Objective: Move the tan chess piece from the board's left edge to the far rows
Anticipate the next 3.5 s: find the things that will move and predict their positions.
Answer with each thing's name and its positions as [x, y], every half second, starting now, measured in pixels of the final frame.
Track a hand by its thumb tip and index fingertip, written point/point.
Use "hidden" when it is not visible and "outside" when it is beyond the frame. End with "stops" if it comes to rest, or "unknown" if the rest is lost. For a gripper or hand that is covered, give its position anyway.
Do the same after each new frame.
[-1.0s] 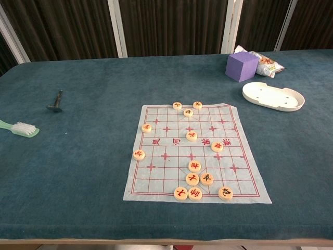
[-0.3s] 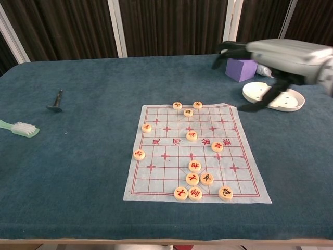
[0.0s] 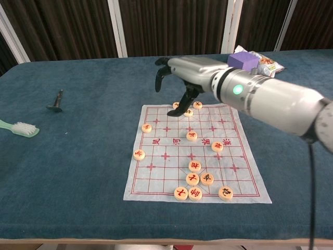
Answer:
tan chess piece with red character: [147, 128] [147, 128] [147, 128] [147, 129] [149, 121] [168, 114] [166, 120] [165, 120]
robot hand: [168, 114]/[158, 91] [144, 128]/[140, 116] [148, 134]/[145, 123] [146, 134]/[144, 124] [148, 126]/[147, 117] [167, 119]/[166, 110] [166, 124]/[164, 115] [166, 124]/[162, 114]

